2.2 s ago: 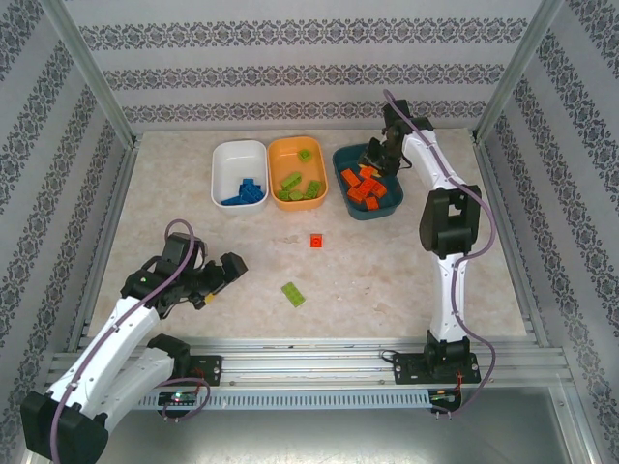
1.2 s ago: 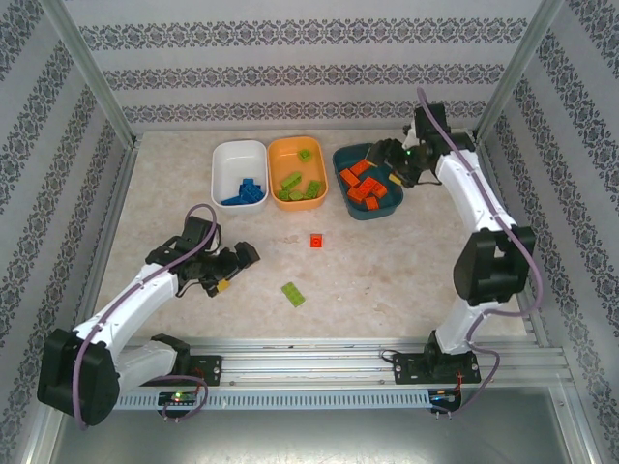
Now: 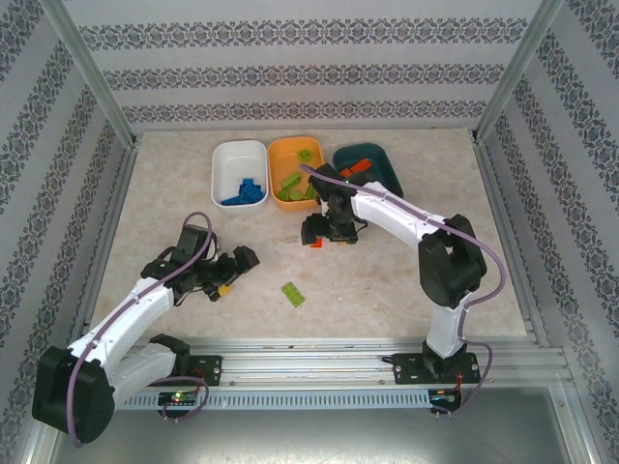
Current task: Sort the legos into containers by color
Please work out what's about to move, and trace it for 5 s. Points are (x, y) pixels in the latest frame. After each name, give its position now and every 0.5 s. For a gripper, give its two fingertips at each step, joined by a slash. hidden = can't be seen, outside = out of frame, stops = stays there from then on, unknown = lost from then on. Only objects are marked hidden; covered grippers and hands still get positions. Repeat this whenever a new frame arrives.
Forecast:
small square red lego brick: (316, 241) (316, 241) (316, 241) (316, 241) (316, 241) (329, 220) (351, 187) (372, 153) (372, 165) (370, 172) (368, 173)
robot's left gripper: (233, 285)/(256, 264) (224, 290)/(248, 268) (216, 297)/(242, 276) (214, 293)/(241, 274) (213, 294)/(241, 275) (216, 294)/(242, 275) (226, 293)/(250, 271) (224, 296)/(248, 273) (218, 303)/(242, 279) (226, 304)/(252, 282) (266, 276)/(295, 281)
robot's right gripper: (311, 243)/(338, 243) (306, 244)/(333, 244) (305, 244)/(328, 244) (308, 242)/(324, 242) (311, 244)/(323, 244) (317, 237)/(326, 238) (348, 170)/(357, 172) (368, 151)/(377, 154) (362, 151)/(377, 160) (368, 164)/(386, 175) (355, 235)/(374, 244)

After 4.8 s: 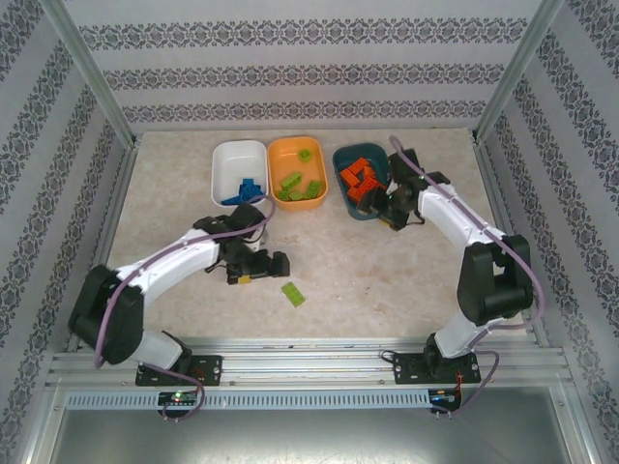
robot's left gripper: (251, 280)/(283, 276) (278, 279)/(300, 297) (282, 285)/(301, 307) (281, 286)/(299, 307) (283, 288)/(295, 302) (271, 256)/(286, 268) (256, 188)/(275, 194) (277, 171)/(295, 175) (287, 165)/(304, 168) stops
robot's right gripper: (362, 210)/(381, 221) (375, 236)/(393, 248) (386, 235)/(403, 248) (386, 237)/(403, 251) (386, 237)/(402, 251) (378, 238)/(394, 251) (369, 242)/(387, 255) (363, 271)/(382, 282) (359, 295)/(379, 306) stops

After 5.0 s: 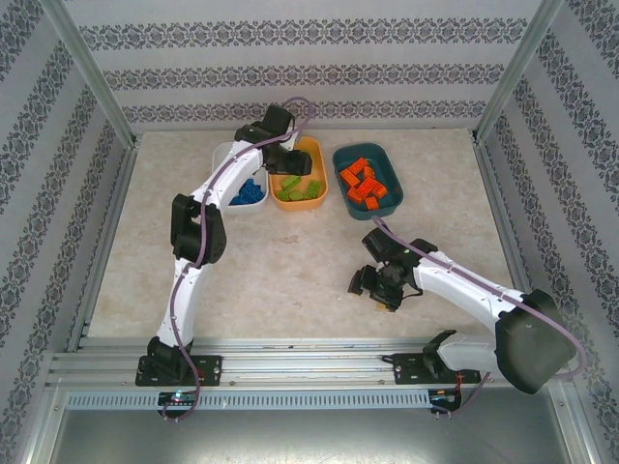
robot's left gripper: (287, 170)/(304, 170) (289, 171)/(306, 169) (289, 168)/(308, 163) (287, 168)/(312, 161) (284, 155)/(311, 150) (273, 152)/(304, 152) (220, 192)/(256, 193) (167, 228)/(207, 225) (166, 222)/(206, 224) (170, 221)/(210, 221) (158, 228)/(197, 223)
robot's right gripper: (355, 294)/(377, 305) (356, 294)/(379, 305) (356, 294)/(380, 305) (356, 294)/(383, 307) (356, 296)/(384, 310) (347, 288)/(380, 302) (329, 244)/(362, 250) (357, 189)/(394, 183) (429, 191)/(470, 195) (415, 208)/(450, 211) (408, 209)/(441, 211)

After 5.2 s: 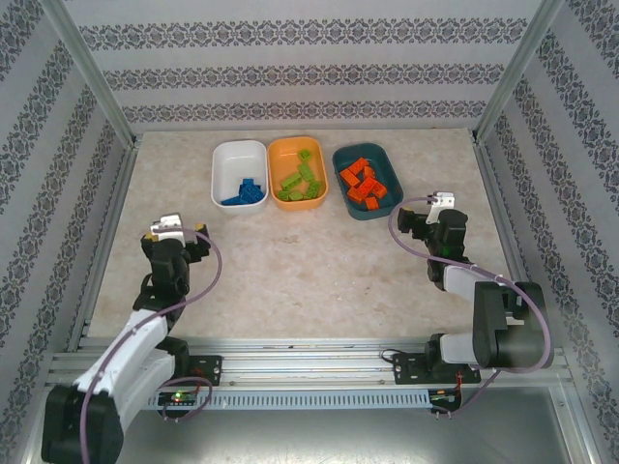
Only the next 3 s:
robot's left gripper: (158, 232)/(195, 226) (174, 224)/(208, 221) (186, 220)/(219, 221) (179, 218)/(212, 217) stops

